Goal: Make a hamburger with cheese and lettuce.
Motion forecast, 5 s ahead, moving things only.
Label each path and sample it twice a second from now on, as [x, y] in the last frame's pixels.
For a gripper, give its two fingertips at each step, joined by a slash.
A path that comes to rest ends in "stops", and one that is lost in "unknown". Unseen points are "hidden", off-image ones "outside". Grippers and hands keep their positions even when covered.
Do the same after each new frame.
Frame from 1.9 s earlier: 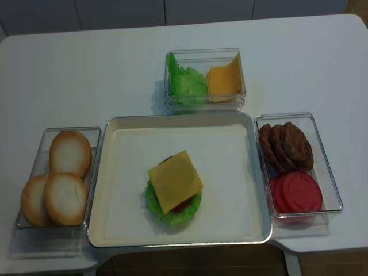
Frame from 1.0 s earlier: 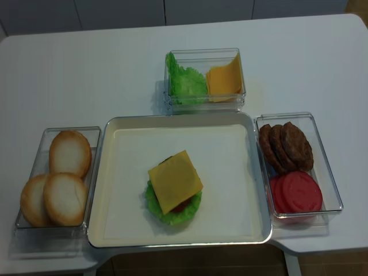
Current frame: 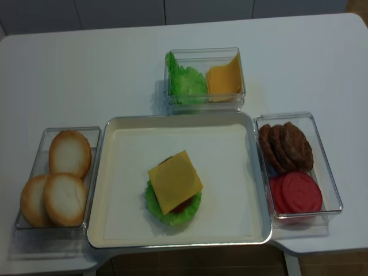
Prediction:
black robot gripper: outside outside [37, 177]/[27, 185] [31, 168]/[5, 186] [26, 186]/[1, 201] [30, 190]/[5, 202] [34, 191]/[10, 203] [37, 193]/[15, 202] [36, 196]/[18, 204] [35, 198]/[19, 204] [34, 199]/[21, 204]

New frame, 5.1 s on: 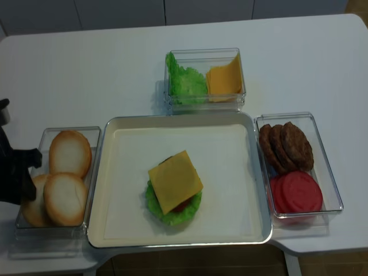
sesame top bun: [41, 201] [39, 201] [29, 195] [12, 186] [33, 175] [75, 163] [117, 151] [144, 148] [163, 150] [178, 153] [178, 157]
bun half: [70, 155] [69, 156] [69, 162] [70, 166] hidden hidden hidden hidden hidden [70, 166] [70, 166]
black robot gripper: [33, 200]/[21, 204] [30, 199]/[18, 202] [15, 193]/[7, 196] [3, 181]/[0, 186] [26, 171]/[26, 177] [68, 163]/[65, 171] [109, 155]/[105, 164] [137, 153]/[135, 157] [158, 156]/[158, 151] [174, 158]/[177, 147] [174, 162]/[177, 150]

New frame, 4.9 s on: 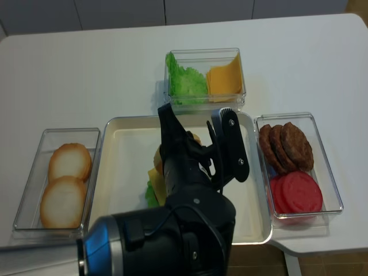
sesame top bun: [179, 157] [169, 155] [168, 160] [168, 161] [168, 161] [168, 161] [168, 162] [171, 164] [170, 166] [170, 168] [170, 172]
black robot gripper: [176, 162]/[179, 151] [166, 160]/[168, 148] [165, 165]/[168, 154] [165, 165]/[168, 154] [165, 166]/[168, 154] [165, 166]/[168, 155] [165, 166]/[168, 155] [167, 169]/[170, 157] [167, 170]/[170, 159] [166, 172]/[169, 161] [167, 176]/[168, 165]

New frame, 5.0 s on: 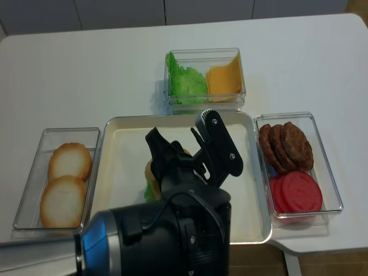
sesame top bun: [170, 172] [168, 175] [170, 182] stops
black robot gripper: [167, 177]/[168, 165] [167, 179]/[166, 167] [169, 182]/[166, 167] [169, 181]/[165, 164] [165, 181]/[175, 168] [160, 182]/[186, 173] [144, 196]/[167, 197] [142, 204]/[162, 209] [147, 205]/[166, 209] [148, 201]/[167, 206] [147, 197]/[166, 202]

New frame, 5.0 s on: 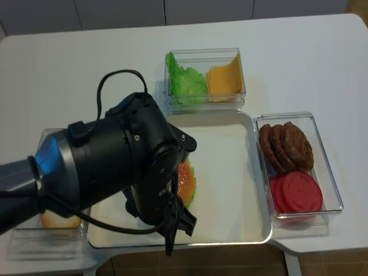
sesame top bun: [171, 185] [171, 184] [171, 182] [171, 179] [172, 176] [172, 173] stops
black robot gripper: [147, 197]/[166, 202] [149, 199]/[167, 204] [148, 195]/[165, 200] [146, 190]/[164, 196] [146, 187]/[164, 193] [146, 184]/[164, 190] [141, 185]/[158, 191] [136, 181]/[154, 189] [109, 166]/[126, 174] [55, 149]/[65, 153] [20, 149]/[31, 151]

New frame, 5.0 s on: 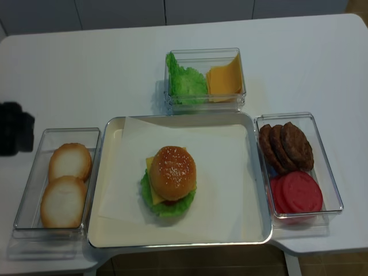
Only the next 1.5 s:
black robot gripper: [17, 149]/[29, 151] [0, 229]/[5, 229] outside outside

